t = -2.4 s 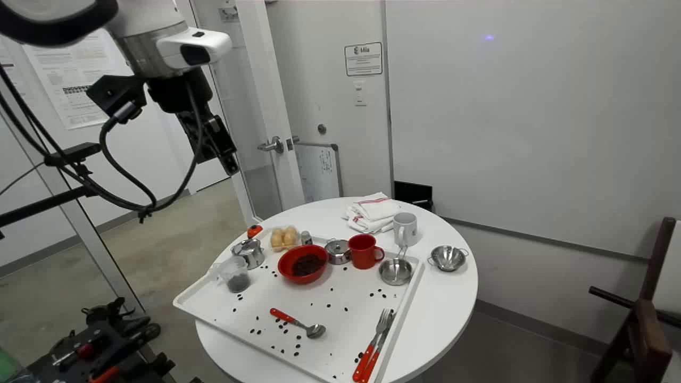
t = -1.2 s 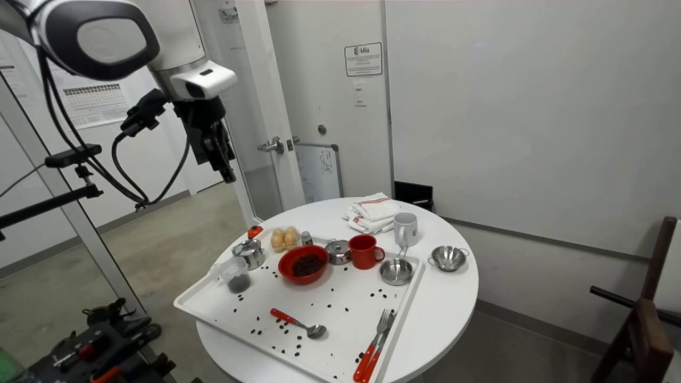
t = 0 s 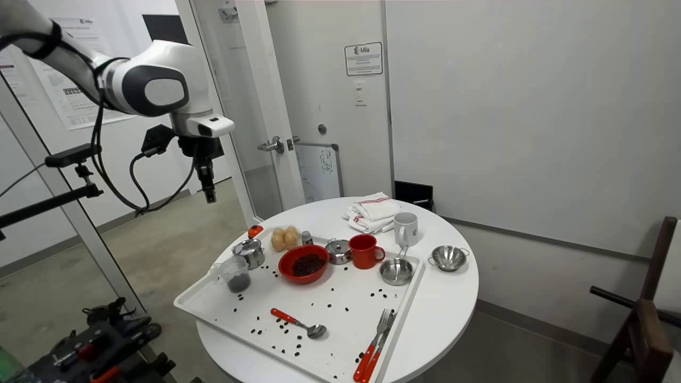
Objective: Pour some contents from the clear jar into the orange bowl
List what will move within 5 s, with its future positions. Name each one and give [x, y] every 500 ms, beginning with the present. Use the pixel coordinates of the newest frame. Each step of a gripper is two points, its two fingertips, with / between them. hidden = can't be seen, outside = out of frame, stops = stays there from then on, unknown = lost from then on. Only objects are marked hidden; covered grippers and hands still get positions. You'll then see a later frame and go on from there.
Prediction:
gripper: [213, 201]/[210, 186] [227, 215]/[230, 200] [224, 222]/[229, 206] [197, 232]/[205, 218] [199, 249]/[212, 235] [201, 259]/[214, 246] [209, 262]/[221, 249] [211, 269]/[222, 255] [209, 271]/[216, 260] [209, 271]/[217, 261] [204, 277]/[222, 264]

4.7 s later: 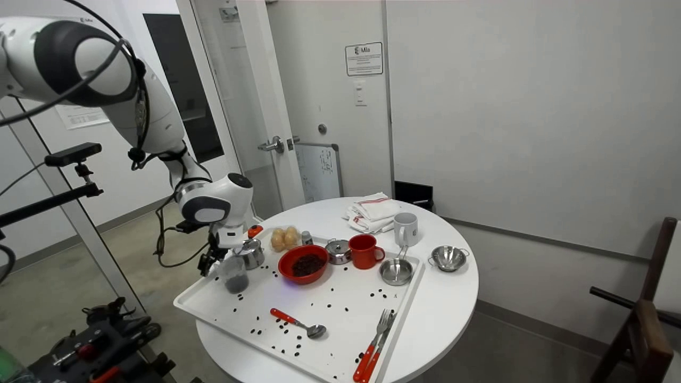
clear plastic jar: [233, 274] [234, 274] [239, 273] [248, 250] [254, 218] [260, 196] [256, 185] [253, 208] [254, 198] [256, 199] [259, 206]
gripper: [205, 275]/[219, 262] [207, 275]/[221, 265] [221, 271]/[226, 267] [228, 255]/[233, 251] [234, 227]/[237, 222] [232, 205]/[233, 201] [226, 194]/[228, 190] [224, 217]/[225, 213] [227, 206]/[227, 202] [230, 195]/[230, 191] [230, 204]/[230, 200]

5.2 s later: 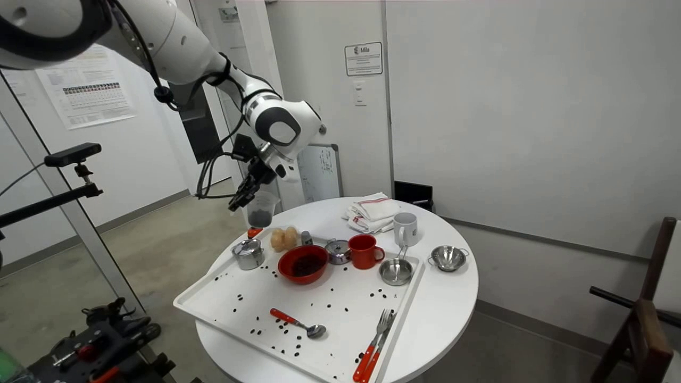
clear plastic jar: [261, 209] [263, 215] [266, 210] [269, 211] [272, 212] [273, 210] [273, 211] [271, 218] stops
gripper: [231, 212]/[232, 208] [233, 216]/[234, 212] [237, 205]/[238, 201] [246, 208]/[248, 203] [247, 206]/[249, 201] [249, 202]/[252, 197] [250, 199]/[253, 194] [248, 211]/[251, 206] [251, 206]/[254, 202] [251, 196]/[254, 192] [251, 196]/[254, 191]

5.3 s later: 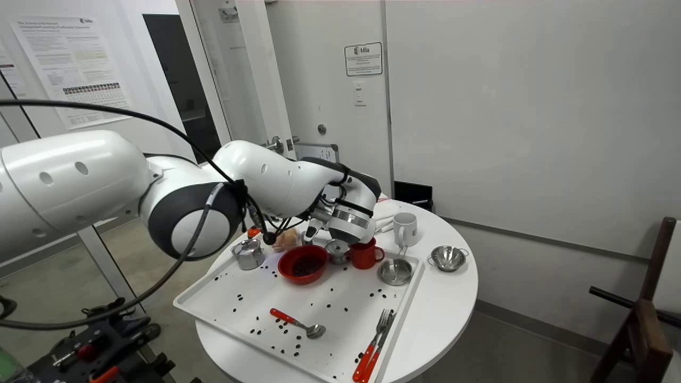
clear plastic jar: [273, 219] [273, 218] [273, 217] [273, 216] [272, 215] [271, 214] [273, 214] hidden hidden [269, 220] [259, 216]
gripper: [251, 192]/[255, 188] [251, 193]/[255, 189] [250, 194]/[254, 189] [250, 189]/[253, 184] [247, 187]/[251, 181] [245, 186]/[249, 181] [251, 188]/[255, 183] [253, 188]/[257, 183] [251, 188]/[256, 183] [246, 203]/[250, 198] [237, 205]/[239, 200]

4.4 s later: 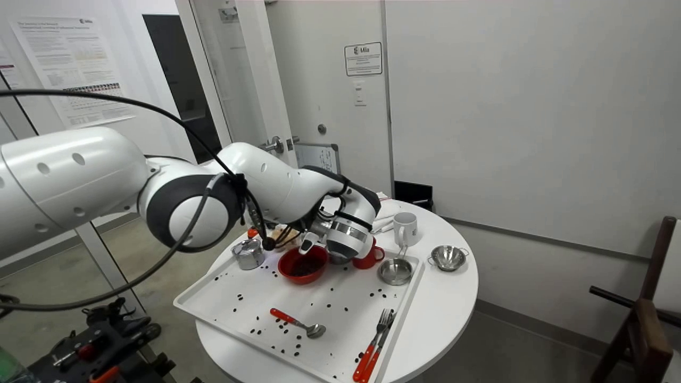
clear plastic jar: [271, 221] [261, 217] [254, 209] [248, 204] [240, 202] [238, 207] [242, 219] [246, 231] [249, 245] [250, 262] [247, 279]
gripper: [248, 201]/[252, 195] [239, 206]/[242, 201] [227, 200]/[228, 194] [229, 196]/[229, 191] [222, 199]/[222, 194] [189, 224]/[191, 219] [197, 239]/[201, 234] [209, 244]/[213, 239] [230, 254]/[233, 249] [224, 261]/[229, 256] [221, 278]/[226, 274]

